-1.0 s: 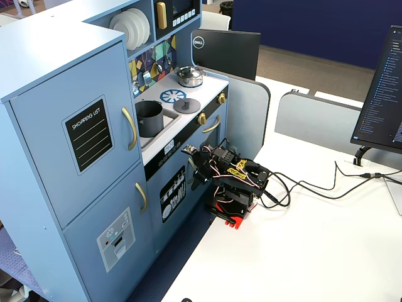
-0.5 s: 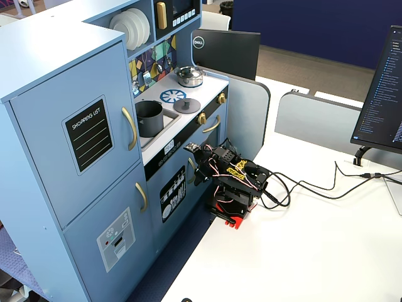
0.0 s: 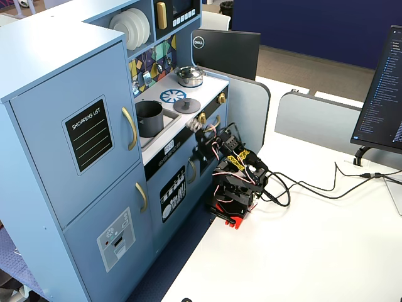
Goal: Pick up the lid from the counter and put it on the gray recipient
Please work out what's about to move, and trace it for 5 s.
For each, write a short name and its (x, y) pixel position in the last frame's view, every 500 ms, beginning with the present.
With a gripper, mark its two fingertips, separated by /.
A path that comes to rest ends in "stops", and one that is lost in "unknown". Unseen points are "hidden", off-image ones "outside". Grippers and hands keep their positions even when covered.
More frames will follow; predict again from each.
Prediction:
gray pot lid: (187, 106) (187, 106) (187, 106) (187, 106) (187, 106) (187, 106) (185, 102) (173, 89) (155, 98) (150, 105) (149, 107)
black robot gripper: (199, 165)/(201, 164) (187, 116)/(189, 114) (183, 102)/(186, 100) (180, 101)/(188, 99) (177, 102)/(188, 99) (179, 101)/(188, 99) (180, 97)/(185, 96) (167, 84)/(173, 82) (148, 92)/(152, 90) (141, 101)/(145, 98) (139, 103)/(144, 99)

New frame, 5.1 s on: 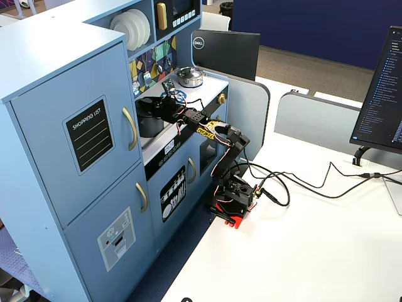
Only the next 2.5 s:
black robot gripper: (139, 103)/(144, 99) (138, 106)/(143, 101) (141, 115)/(150, 107) (163, 134)/(171, 126) (177, 164)/(181, 160) (185, 183)/(187, 182)

